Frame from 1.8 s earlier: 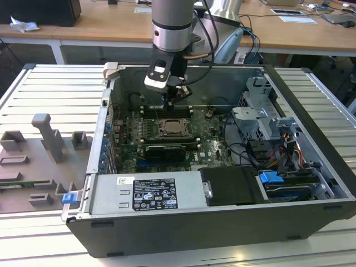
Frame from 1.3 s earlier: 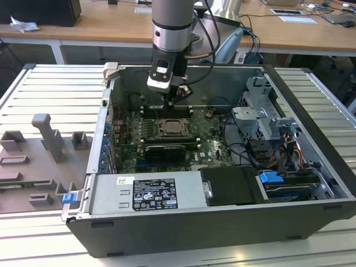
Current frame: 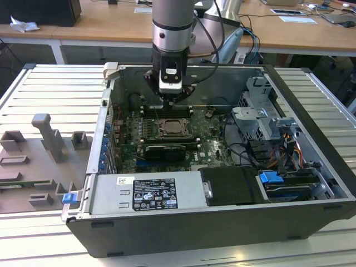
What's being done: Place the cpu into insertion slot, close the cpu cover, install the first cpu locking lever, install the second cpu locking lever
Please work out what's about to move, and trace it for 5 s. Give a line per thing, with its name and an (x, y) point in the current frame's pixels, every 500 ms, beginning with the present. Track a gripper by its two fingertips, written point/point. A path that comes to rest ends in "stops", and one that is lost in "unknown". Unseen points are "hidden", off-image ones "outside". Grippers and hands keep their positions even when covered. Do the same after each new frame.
gripper: (168, 111)/(167, 111) (167, 111)/(167, 111) (167, 111)/(167, 111) (167, 111)/(167, 111) (167, 111)/(167, 111) (168, 111)/(168, 111) (169, 111)/(168, 111) (164, 111)/(163, 111) (159, 111)/(159, 111) (155, 111)/(154, 111) (150, 111)/(150, 111)

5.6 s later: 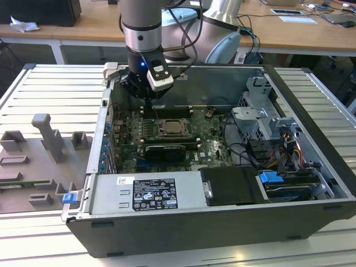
first metal cpu locking lever: (156, 113) (157, 113) (158, 112) (158, 112) (162, 112) (168, 114) stops
gripper: (149, 109)/(149, 109) (149, 108)/(149, 108) (150, 107)/(149, 107) (153, 107)/(153, 107) (155, 107)/(155, 107) (161, 108)/(161, 108) (164, 107)/(164, 107) (165, 108)/(165, 108) (167, 110)/(167, 110) (168, 111)/(167, 111) (170, 112)/(169, 112)

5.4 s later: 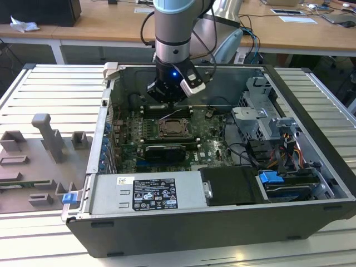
gripper: (170, 112)/(170, 112) (171, 111)/(171, 111) (173, 112)/(173, 112) (176, 113)/(176, 113) (176, 114)/(176, 114) (177, 115)/(176, 115) stops

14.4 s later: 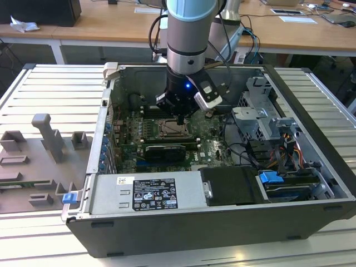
gripper: (180, 124)/(180, 124) (180, 124)/(180, 124) (180, 125)/(180, 125) (180, 128)/(179, 128) (176, 130)/(176, 130) (173, 131)/(173, 131) (173, 131)/(173, 131) (173, 132)/(173, 132) (172, 132)/(172, 132) (169, 132)/(169, 132) (167, 134)/(167, 134)

